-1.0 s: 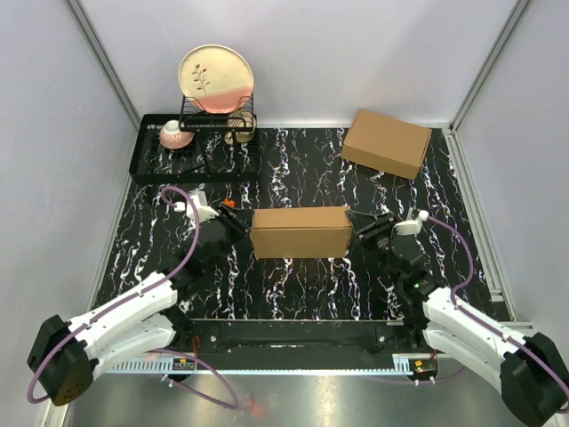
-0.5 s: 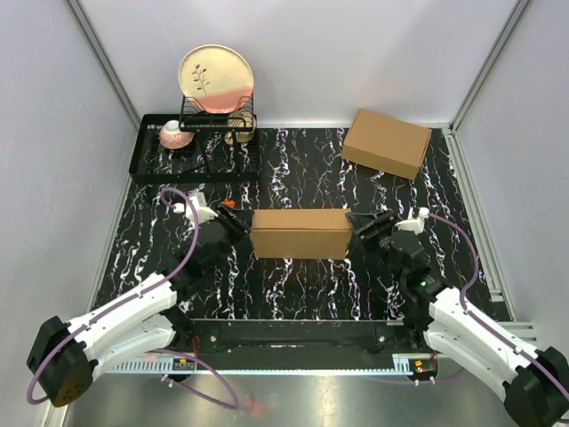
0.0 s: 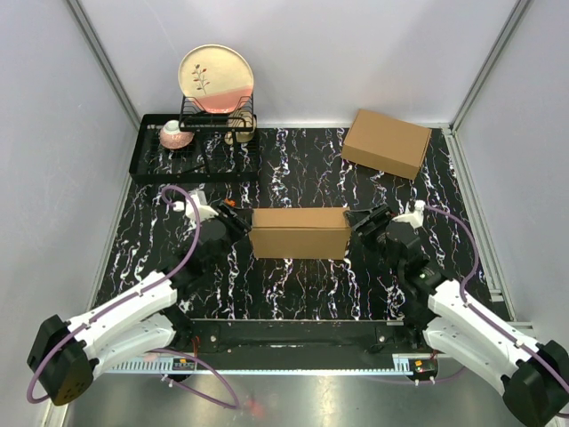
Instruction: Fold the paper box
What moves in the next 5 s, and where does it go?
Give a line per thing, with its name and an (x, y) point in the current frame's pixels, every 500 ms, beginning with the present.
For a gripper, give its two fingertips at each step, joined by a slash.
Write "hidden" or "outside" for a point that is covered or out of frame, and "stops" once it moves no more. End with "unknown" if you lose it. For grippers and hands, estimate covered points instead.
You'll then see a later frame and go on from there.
brown cardboard box: (300, 233) (300, 232) (300, 232) (300, 231) (305, 240) (309, 247) (311, 255) (311, 259) (308, 252) (288, 198) (286, 191)
left gripper: (252, 210)/(250, 231) (252, 209)/(250, 232) (252, 209)/(250, 232) (252, 208)/(250, 233) (256, 226)/(250, 253) (260, 242)/(249, 270) (264, 251)/(254, 280) (288, 286)/(275, 308) (329, 302)/(309, 320) (332, 205)/(322, 229) (268, 231)/(274, 255)
right gripper: (345, 212)/(354, 230) (345, 211)/(354, 231) (345, 211)/(355, 232) (345, 211)/(356, 233) (351, 225)/(364, 248) (354, 234)/(369, 256) (364, 237)/(377, 258) (369, 236)/(380, 257) (369, 232)/(377, 253) (369, 225)/(376, 244) (341, 174)/(336, 202)

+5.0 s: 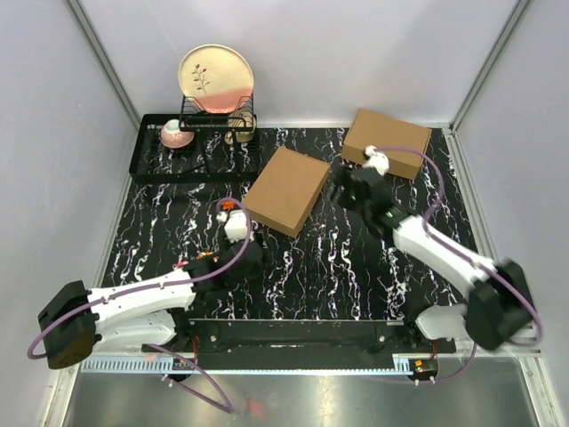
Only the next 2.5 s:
brown cardboard box: (286, 190) (286, 190) (286, 190) (304, 200) (322, 192) (321, 199)
left gripper: (262, 234)/(269, 258) (256, 222)/(268, 238) (260, 209)/(274, 230) (260, 203)/(273, 226) (280, 188)/(283, 212) (284, 183)/(288, 197)
right gripper: (339, 169)/(333, 197) (314, 128)/(318, 142) (305, 160)/(315, 169) (336, 185)/(339, 197) (357, 182)/(351, 197) (349, 181)/(339, 207)

